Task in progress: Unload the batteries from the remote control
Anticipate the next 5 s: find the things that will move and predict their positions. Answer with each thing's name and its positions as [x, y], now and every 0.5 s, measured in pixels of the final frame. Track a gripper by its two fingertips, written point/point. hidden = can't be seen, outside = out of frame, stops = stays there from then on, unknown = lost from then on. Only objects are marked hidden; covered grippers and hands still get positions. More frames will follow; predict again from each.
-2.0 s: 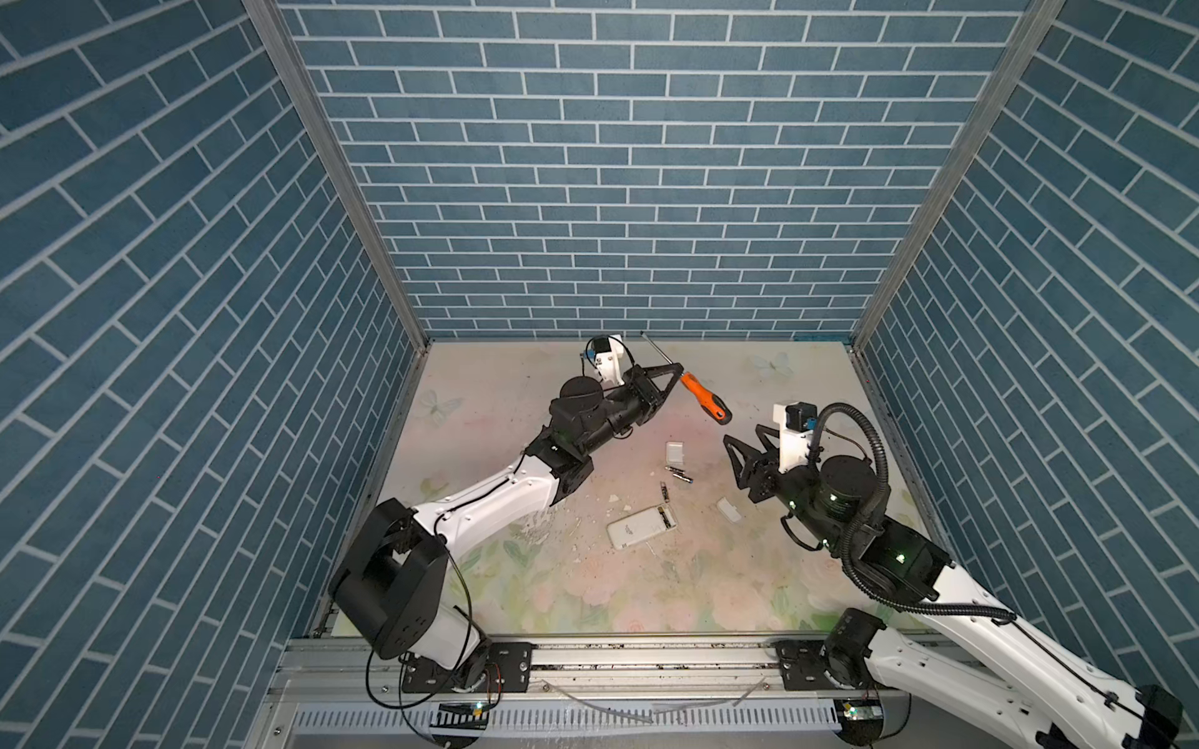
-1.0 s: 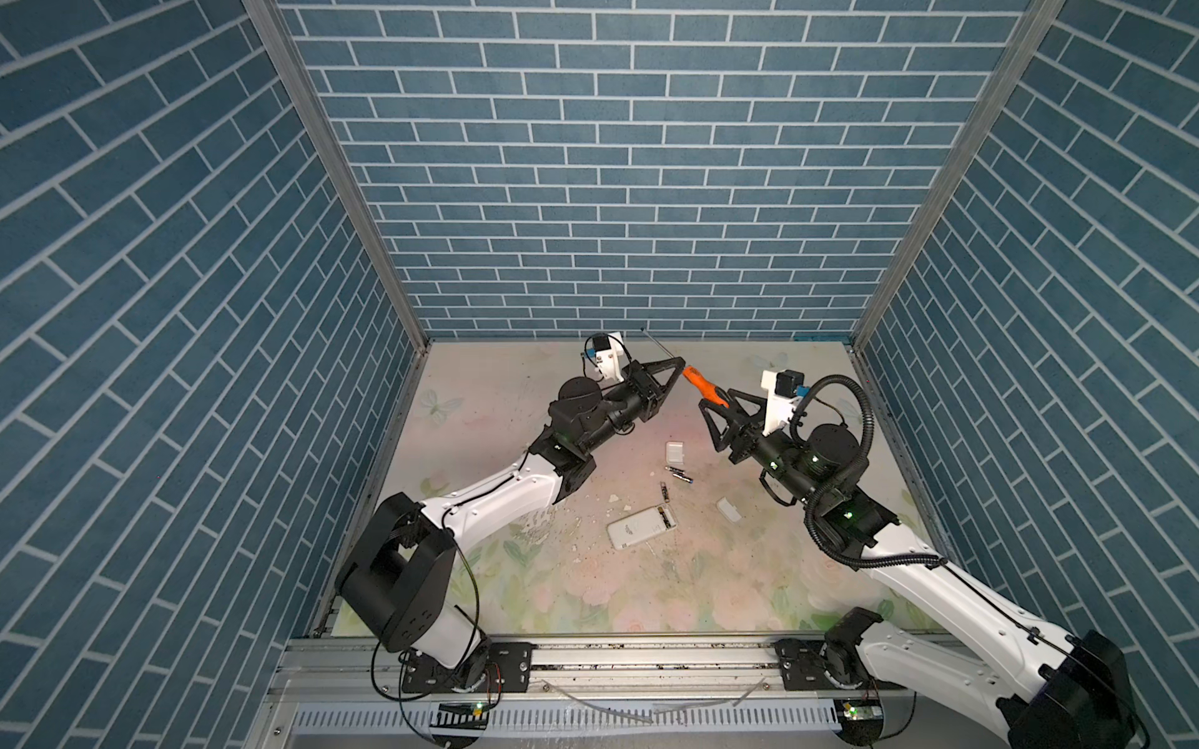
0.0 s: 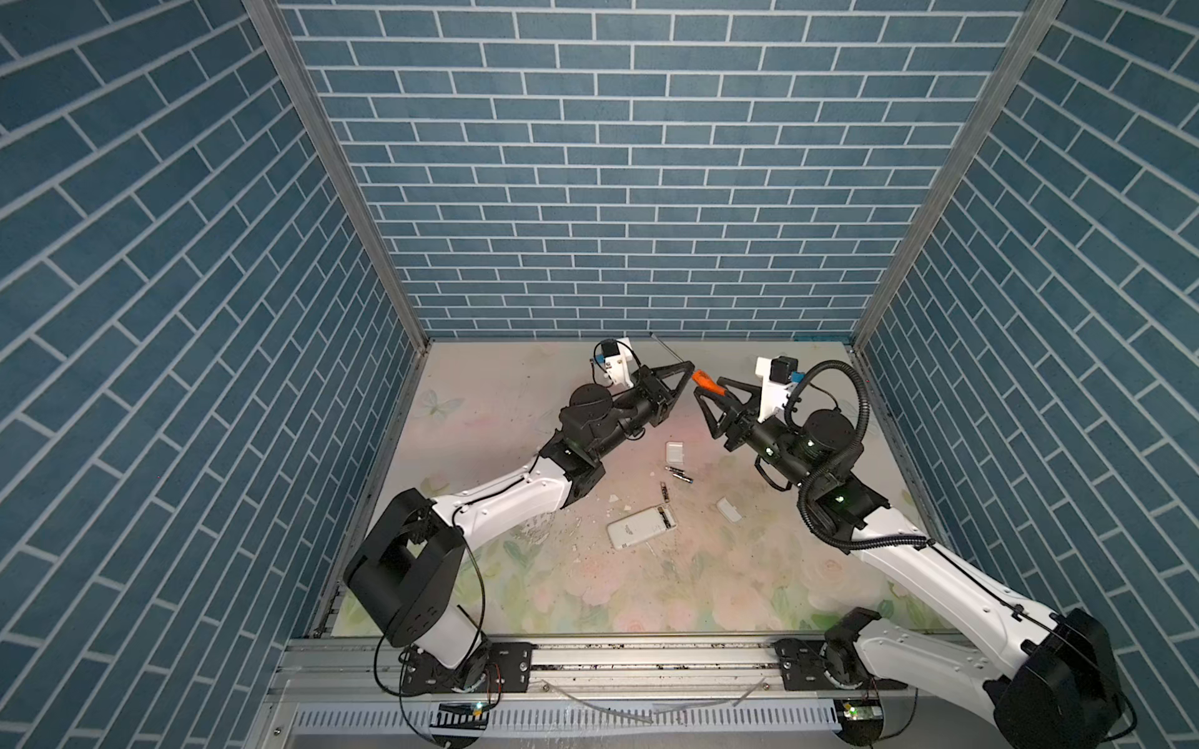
orange-handled screwdriver: [702, 380] [704, 384] [736, 369] [727, 466] [714, 489] [704, 496] [703, 498] [702, 503] [704, 504] [702, 513] [701, 517]
robot's left gripper: [693, 367]/[694, 366] [695, 371]/[695, 370] [651, 404]/[661, 393] [583, 487]/[609, 479] [577, 539]/[601, 532] [583, 541]/[589, 538] [600, 538]/[601, 538] [607, 541]/[607, 541] [609, 534]/[609, 534] [589, 548]/[594, 546] [576, 538]/[605, 531]
robot's right gripper: [696, 389]/[717, 381] [702, 391]/[710, 387] [737, 376]/[749, 372] [731, 468]/[740, 464] [721, 507]/[729, 503] [706, 496]/[714, 492] [704, 499]/[711, 494] [704, 505]/[711, 501] [706, 509]/[713, 505] stops

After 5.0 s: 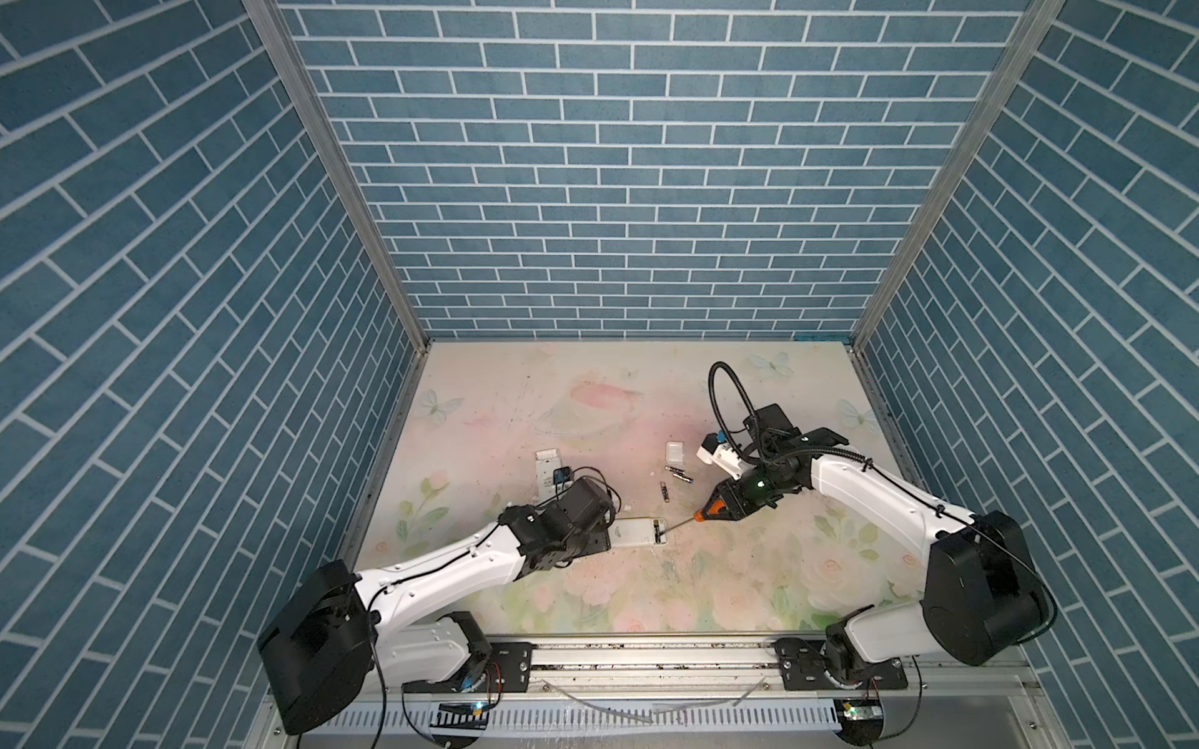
orange-handled screwdriver: [701, 517] [701, 517] [701, 517] [702, 517] [706, 523] [703, 520] [699, 519] [699, 519] [699, 520] [709, 433] [701, 430]
small black battery: [658, 532] [658, 532] [658, 532] [658, 532] [658, 532] [658, 532] [658, 532] [645, 489] [625, 417] [615, 370] [613, 343]
robot's left gripper: [576, 538]/[605, 531] [607, 531]/[625, 531] [619, 531]/[629, 531] [620, 531]/[627, 531] [620, 531]/[626, 530] [620, 531]/[626, 530] [621, 532]/[625, 531] [621, 531]/[625, 530] [620, 528]/[629, 526] [569, 424]/[591, 415] [548, 382]/[576, 372]
robot's right gripper: [704, 516]/[710, 513] [704, 517]/[710, 514] [702, 515]/[708, 512] [702, 513]/[709, 512] [705, 521]/[712, 518] [704, 517]/[712, 515] [699, 519]/[707, 517] [696, 520]/[704, 518] [699, 523]/[708, 521] [710, 435]/[719, 434] [706, 437]/[735, 448]

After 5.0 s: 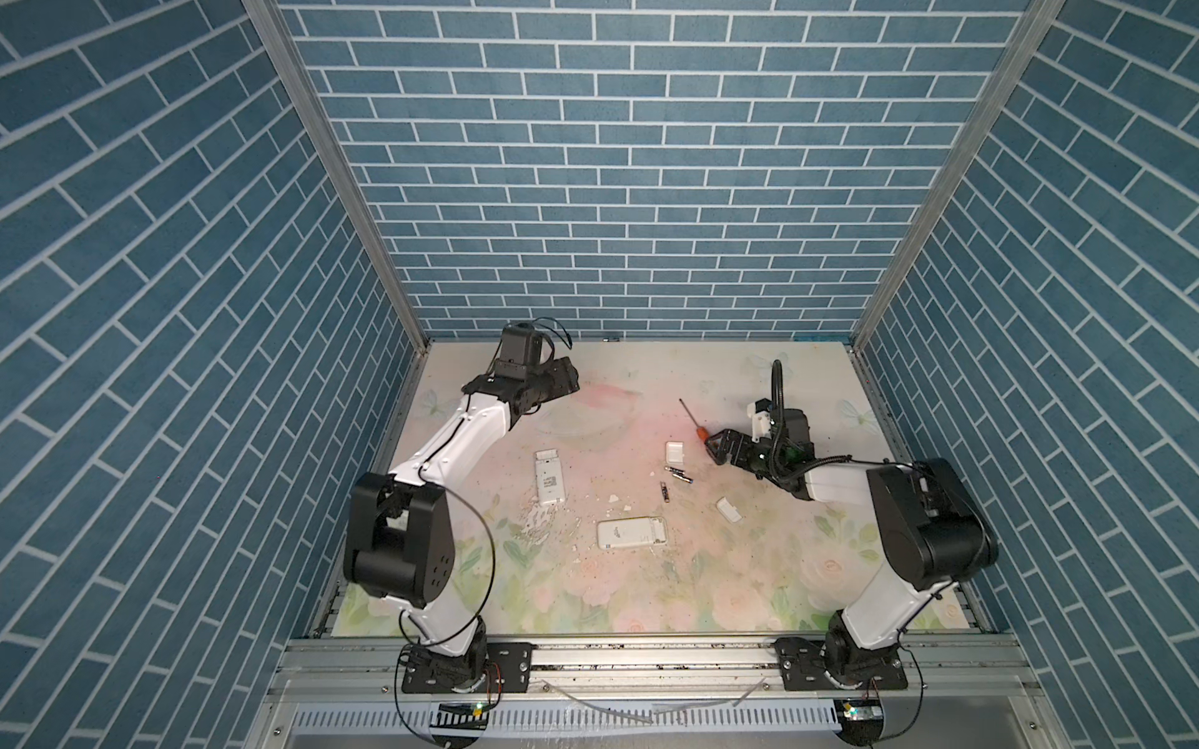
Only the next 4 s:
robot's left gripper: [546, 383]/[576, 373] [469, 438]/[518, 427] [446, 475]/[496, 465] [464, 439]/[512, 435] [458, 465]/[504, 461] [463, 436]/[509, 434] stops
robot's right gripper: [708, 440]/[737, 451] [756, 432]/[799, 440] [793, 439]/[844, 446] stops

